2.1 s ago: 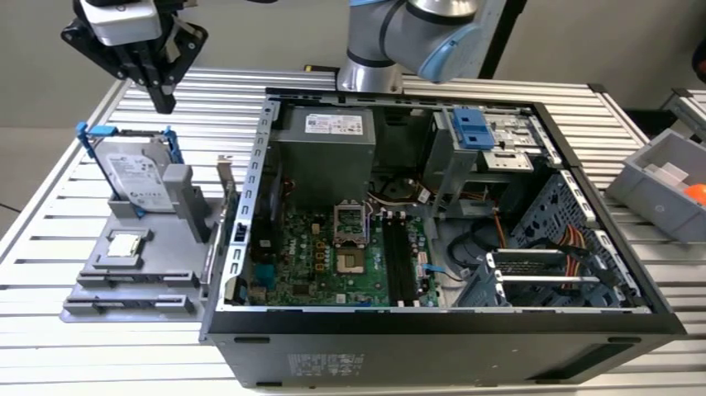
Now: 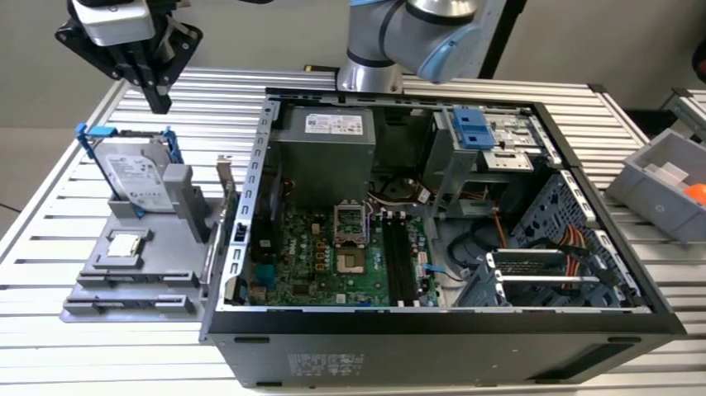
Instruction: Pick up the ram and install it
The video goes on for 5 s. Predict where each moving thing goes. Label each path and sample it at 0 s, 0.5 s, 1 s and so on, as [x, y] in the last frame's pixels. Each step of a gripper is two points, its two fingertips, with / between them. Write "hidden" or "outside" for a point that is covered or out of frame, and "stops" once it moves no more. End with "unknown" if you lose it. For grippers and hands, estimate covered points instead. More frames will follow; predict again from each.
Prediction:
gripper: [163, 109]/[163, 109] [157, 109]/[157, 109] [148, 109]/[148, 109] [141, 109]/[141, 109] [135, 109]/[135, 109] stops

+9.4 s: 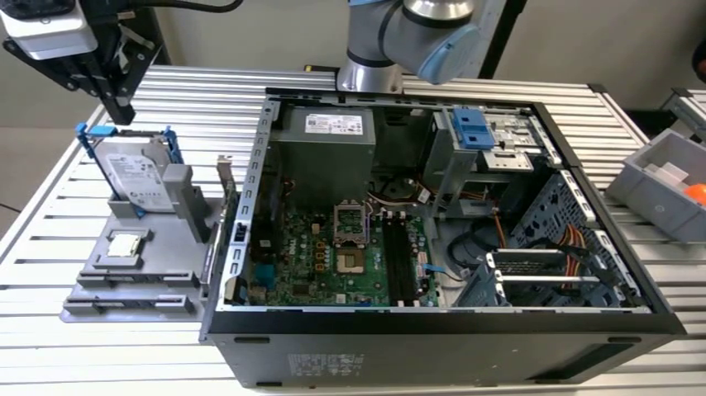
gripper: [126, 121]/[126, 121] [125, 122]/[125, 122] [124, 125]/[124, 125] [121, 128]/[121, 128] [117, 132]/[117, 132] [113, 134]/[113, 134] [111, 136]/[111, 136] [109, 139]/[109, 139] [107, 142]/[107, 142] stops

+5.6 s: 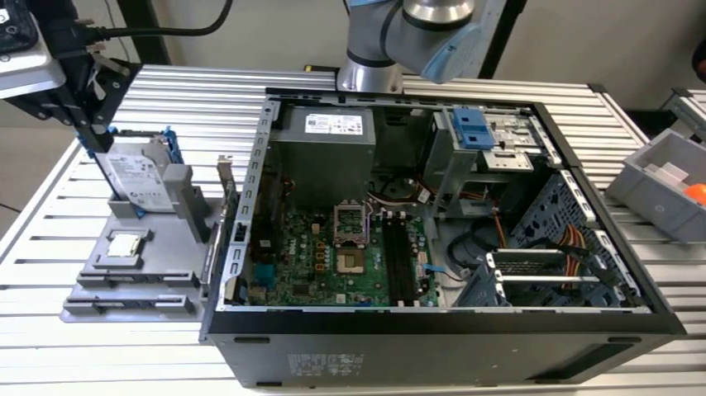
gripper: [103, 148]/[103, 148] [103, 149]/[103, 149] [102, 152]/[102, 152] [101, 154]/[101, 154] [101, 156]/[101, 156] [100, 158]/[100, 158] [98, 162]/[98, 162] [96, 163]/[96, 163] stops

